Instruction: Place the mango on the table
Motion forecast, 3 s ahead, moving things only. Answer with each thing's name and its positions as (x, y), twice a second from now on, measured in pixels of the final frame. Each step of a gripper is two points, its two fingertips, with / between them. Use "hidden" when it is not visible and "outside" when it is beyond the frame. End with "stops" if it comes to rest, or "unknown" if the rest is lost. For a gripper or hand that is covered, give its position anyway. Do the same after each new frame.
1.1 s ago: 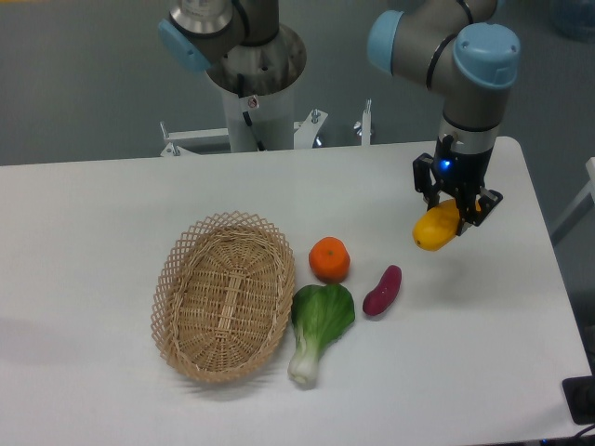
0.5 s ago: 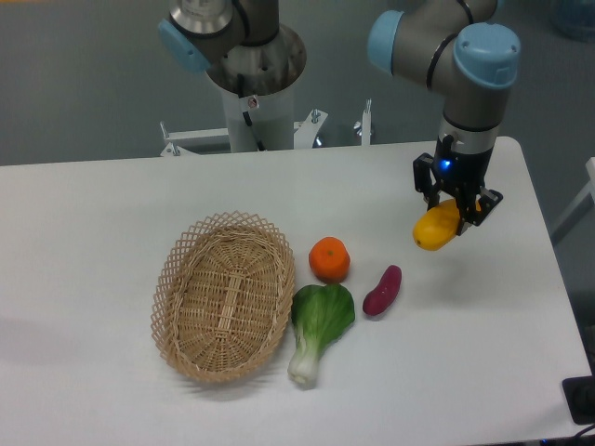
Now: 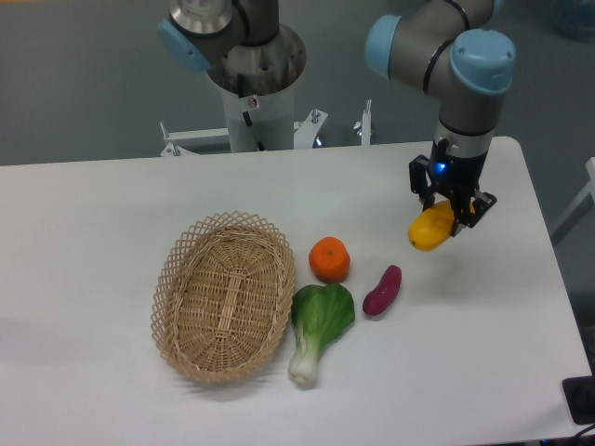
yellow mango: (433, 225) (435, 237) (434, 243) stops
gripper: (452, 232)/(428, 216) (456, 245)/(433, 229) (464, 256)/(443, 239) (449, 254)/(431, 235) (446, 253)/(424, 229) (459, 253)/(427, 221) (509, 246)/(466, 216)

